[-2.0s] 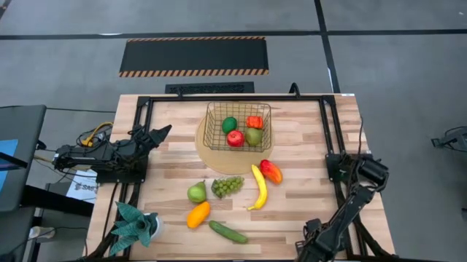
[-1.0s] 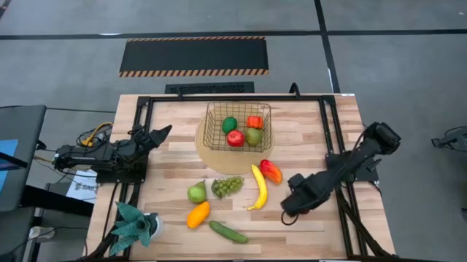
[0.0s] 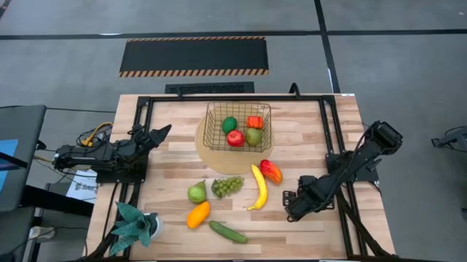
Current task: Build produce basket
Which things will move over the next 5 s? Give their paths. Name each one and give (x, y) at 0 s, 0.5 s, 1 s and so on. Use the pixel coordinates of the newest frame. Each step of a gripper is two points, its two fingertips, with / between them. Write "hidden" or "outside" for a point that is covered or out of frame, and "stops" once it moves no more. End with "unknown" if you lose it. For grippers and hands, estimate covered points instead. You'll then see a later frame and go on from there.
dark purple fruit: hidden hidden hidden hidden (236, 119) (225, 124) (217, 126) (218, 126) (220, 136) stops
robot's right gripper: (295, 203)/(314, 205) (301, 201)/(320, 203) (303, 197)/(320, 199) (289, 193)/(304, 192) (243, 140)/(255, 135) (215, 134)/(224, 127) (213, 133)/(223, 128) (213, 135)/(225, 129) (212, 137)/(225, 130) (252, 164)/(265, 152) (258, 189)/(273, 179)

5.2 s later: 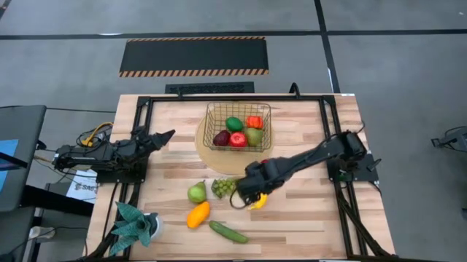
green cucumber: (228, 232) (228, 232) (228, 232) (229, 232) (232, 224) (235, 183) (239, 141) (243, 114) (246, 112) (247, 116) (246, 118)
robot's left gripper: (170, 132)/(173, 131) (173, 135)/(176, 135) (176, 140)/(179, 141) (176, 141)/(179, 142) (177, 142)/(179, 143) (177, 143)/(179, 143) (175, 138)/(178, 140) (174, 137)/(178, 138) stops
robot's right gripper: (253, 197)/(268, 188) (234, 223)/(239, 206) (224, 241)/(229, 225) (233, 235)/(239, 222) (235, 223)/(237, 216) (233, 150)/(237, 142) (237, 120)/(238, 112) (243, 121)/(243, 114) (248, 120)/(247, 112) (247, 123)/(247, 112) (225, 145)/(224, 133)

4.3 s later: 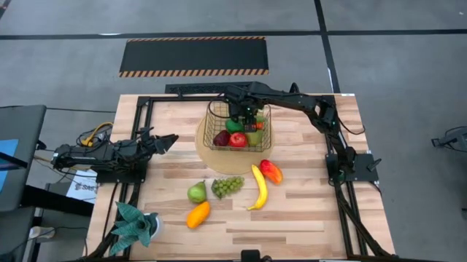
light green pear: (197, 192) (197, 192) (197, 192) (197, 193) (197, 194) hidden hidden (202, 176) (197, 148) (201, 136) (205, 124)
robot's left gripper: (173, 135)/(177, 136) (173, 135)/(177, 136) (175, 139)/(178, 139) (177, 142)/(180, 144) stops
robot's right gripper: (248, 122)/(248, 111) (235, 132)/(236, 121) (211, 166)/(209, 152) (189, 194)/(188, 176) (190, 204)/(190, 188) (195, 203)/(196, 188) (200, 200)/(202, 188) (188, 185)/(191, 173) (198, 142)/(192, 129) (229, 132)/(214, 117) (207, 109)/(211, 93)

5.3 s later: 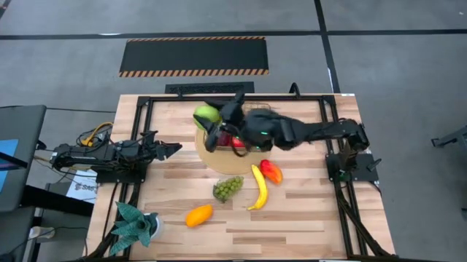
light green pear: (207, 117) hidden hidden hidden hidden hidden hidden hidden hidden (222, 122) (222, 122)
robot's left gripper: (177, 144)/(180, 145) (177, 143)/(180, 145) (176, 142)/(180, 144) (175, 139)/(179, 141) (174, 137)/(178, 139) (173, 136)/(178, 138) (173, 136)/(178, 138) (172, 135)/(177, 137) (172, 135)/(177, 137) (173, 137)/(178, 139) (175, 139)/(180, 141)
robot's right gripper: (195, 113)/(205, 99) (205, 127)/(211, 115) (213, 132)/(214, 120) (212, 127)/(213, 115) (212, 124)/(213, 113) (212, 123)/(213, 111) (211, 127)/(212, 116) (212, 127)/(213, 114) (221, 121)/(225, 107) (250, 156)/(260, 141) (270, 182)/(281, 170)

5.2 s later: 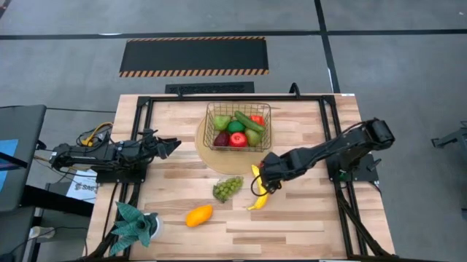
red-orange mango: hidden (271, 171) (259, 158) (247, 144) (234, 137) (220, 130) (216, 127) stops
robot's right gripper: (269, 180)/(279, 169) (269, 177)/(278, 165) (269, 178)/(276, 168) (242, 156)/(249, 149) (212, 127)/(222, 124) (209, 130)/(220, 129) (208, 128)/(221, 127) (208, 124)/(222, 121) (214, 188)/(216, 170) (207, 227)/(201, 207) (195, 229)/(190, 210)

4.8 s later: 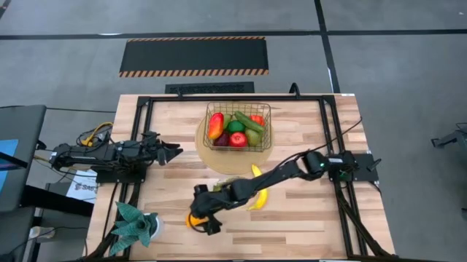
yellow-orange papaya: (199, 216) (199, 216) (199, 214) (203, 175) (222, 129) (233, 128) stops
robot's right gripper: (196, 226)/(190, 207) (201, 224)/(196, 206) (201, 220)/(198, 208) (199, 194)/(197, 182) (226, 131)/(228, 120) (235, 134)/(237, 124) (235, 134)/(238, 122) (251, 131)/(253, 115) (273, 175)/(260, 162) (268, 187)/(254, 179) (271, 191)/(259, 183)

